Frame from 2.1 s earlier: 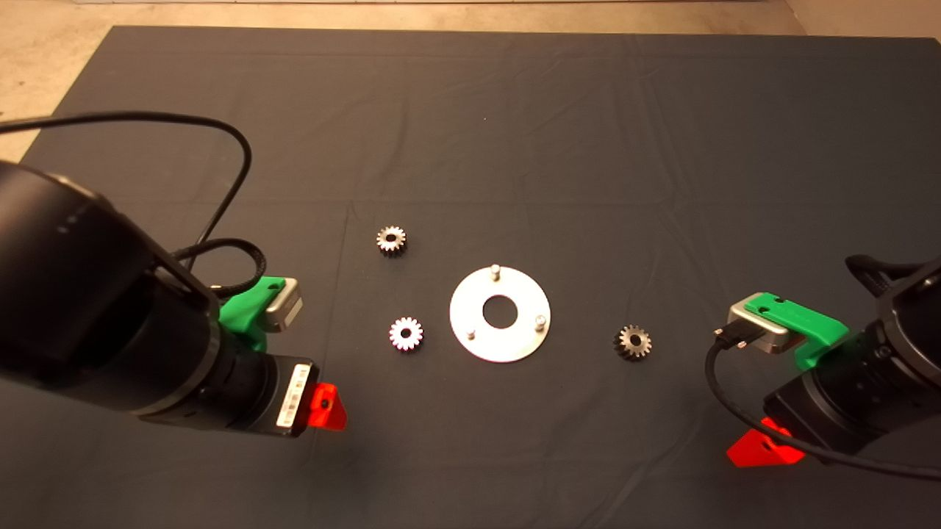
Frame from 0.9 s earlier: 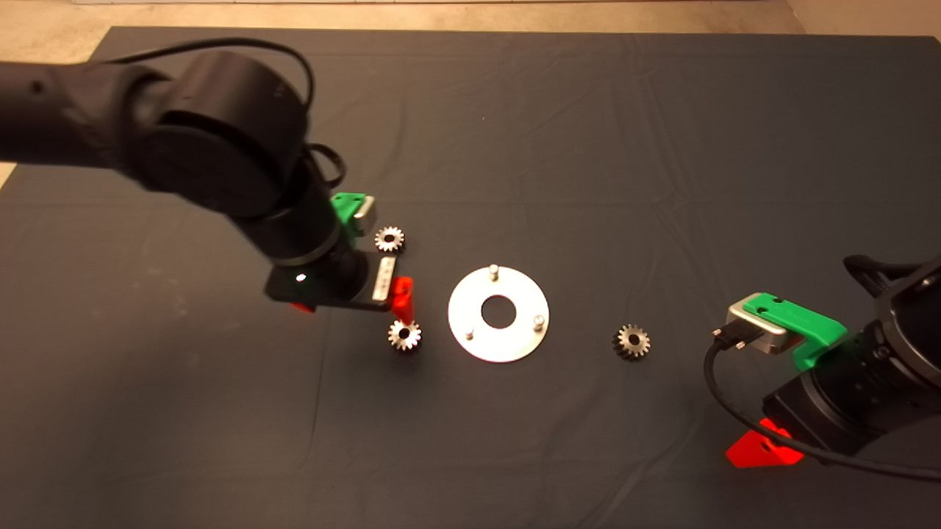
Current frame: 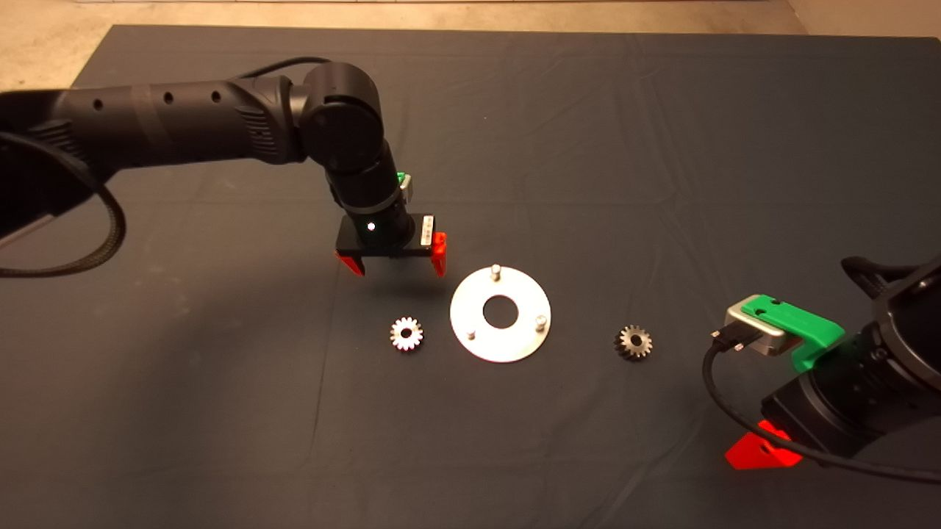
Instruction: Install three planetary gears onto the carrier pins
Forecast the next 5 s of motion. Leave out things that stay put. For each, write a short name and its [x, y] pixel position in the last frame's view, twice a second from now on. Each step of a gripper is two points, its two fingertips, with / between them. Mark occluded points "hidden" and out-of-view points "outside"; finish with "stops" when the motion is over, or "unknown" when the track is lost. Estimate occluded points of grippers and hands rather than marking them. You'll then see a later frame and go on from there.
robot's left gripper: [371, 275]/[438, 271] [378, 257]/[442, 255] [372, 241]/[433, 242] [366, 248]/[426, 249] [364, 250]/[423, 252] [368, 243]/[426, 247] [371, 241]/[424, 245] [373, 242]/[419, 245] [375, 243]/[414, 245] stops

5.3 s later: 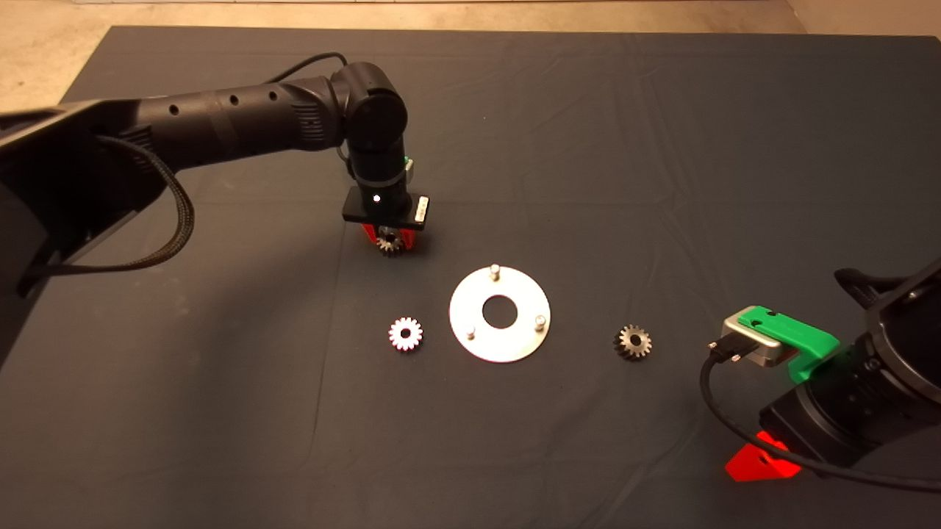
small metal gear: [391, 240] [390, 240] [397, 245] [413, 254] [426, 250] [442, 245] [456, 250] [460, 252] [465, 253] [473, 255] [479, 255]
robot's left gripper: [382, 243]/[405, 245] [383, 243]/[404, 245] [384, 247]/[404, 249] [407, 256]/[427, 259] [416, 253]/[437, 257] [438, 243]/[460, 248] [453, 252]/[474, 257] [453, 254]/[474, 259] [454, 257]/[476, 262] [465, 257]/[487, 261] [475, 256]/[498, 260]

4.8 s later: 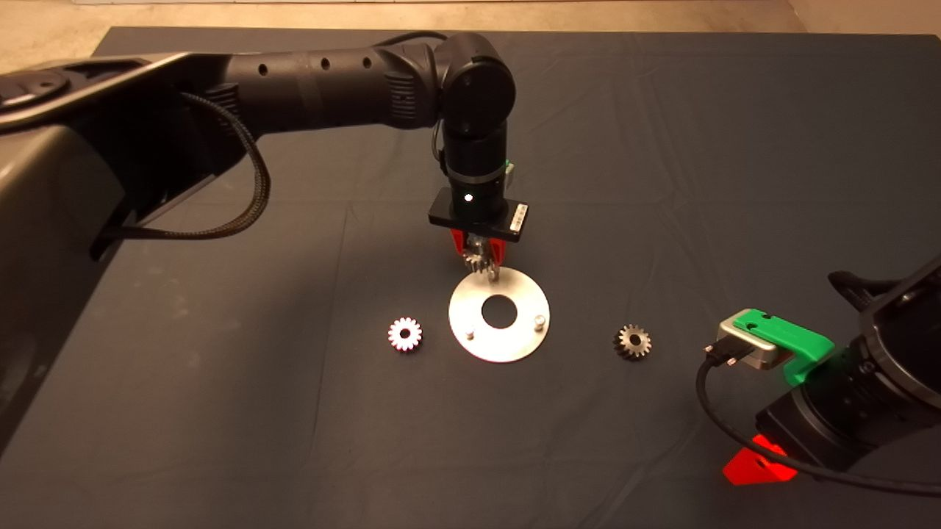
small metal gear: [478, 256] [482, 255] [485, 254] [492, 260] [495, 261] [494, 263] [495, 263] [498, 259] [498, 258] [495, 261] [493, 264]
robot's left gripper: [473, 256]/[495, 260] [479, 255]/[501, 258] [480, 253]/[502, 254] [485, 261]/[508, 260] stops

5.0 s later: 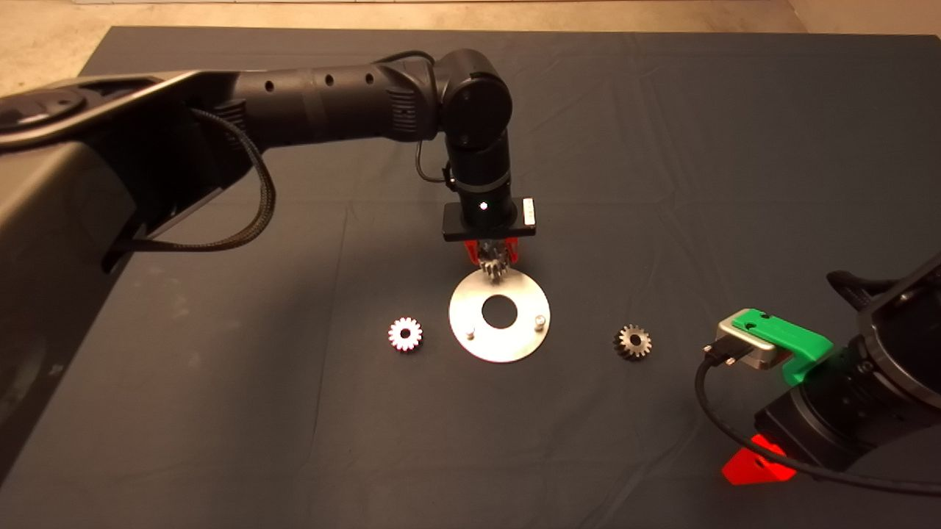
robot's left gripper: [487, 262]/[509, 259] [487, 270]/[509, 267] [485, 266]/[507, 263] [486, 266]/[508, 264] [488, 270]/[510, 268] [488, 271]/[509, 269] [485, 270]/[507, 269] [479, 270]/[501, 269] [477, 271]/[501, 270] [472, 271]/[505, 270] [469, 248]/[511, 248]

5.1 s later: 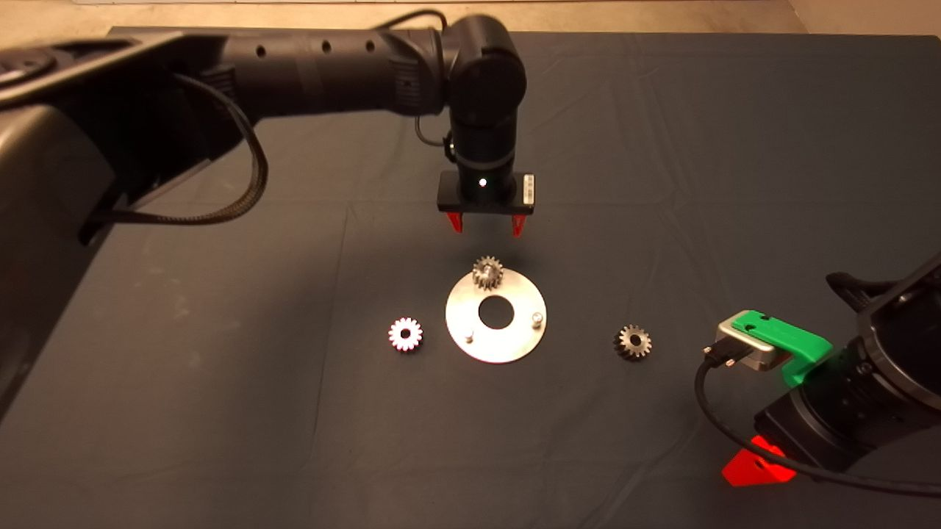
robot's left gripper: [468, 237]/[512, 236] [458, 246]/[510, 251] [445, 250]/[503, 255] [341, 275]/[407, 275] [341, 308]/[412, 307] [347, 324]/[417, 323] [364, 336]/[431, 338] [373, 337]/[439, 339] [372, 334]/[436, 334] stops

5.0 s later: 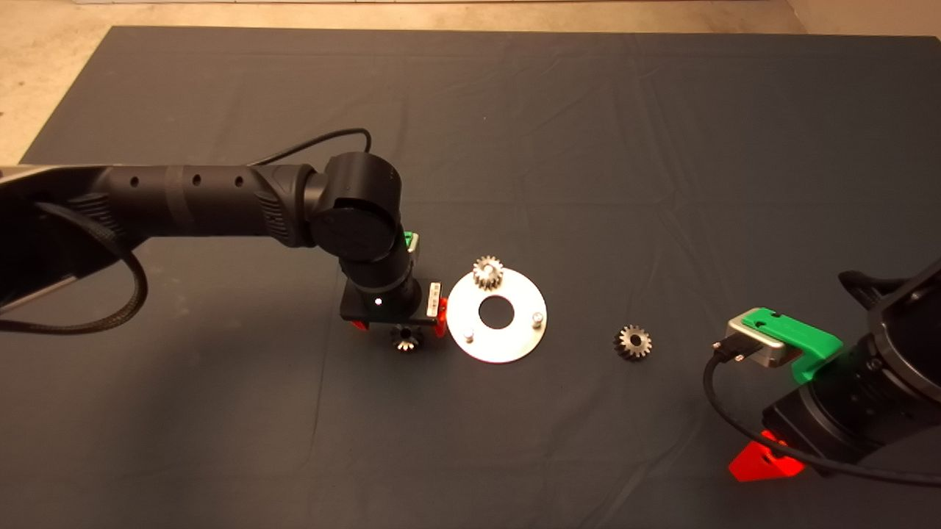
robot's left gripper: [373, 330]/[435, 331] [375, 328]/[433, 328] [377, 332]/[428, 332] [380, 336]/[426, 336] [391, 334]/[431, 334] [392, 334]/[429, 334] [394, 334]/[431, 335] [398, 336]/[429, 336] [398, 344]/[424, 345] stops

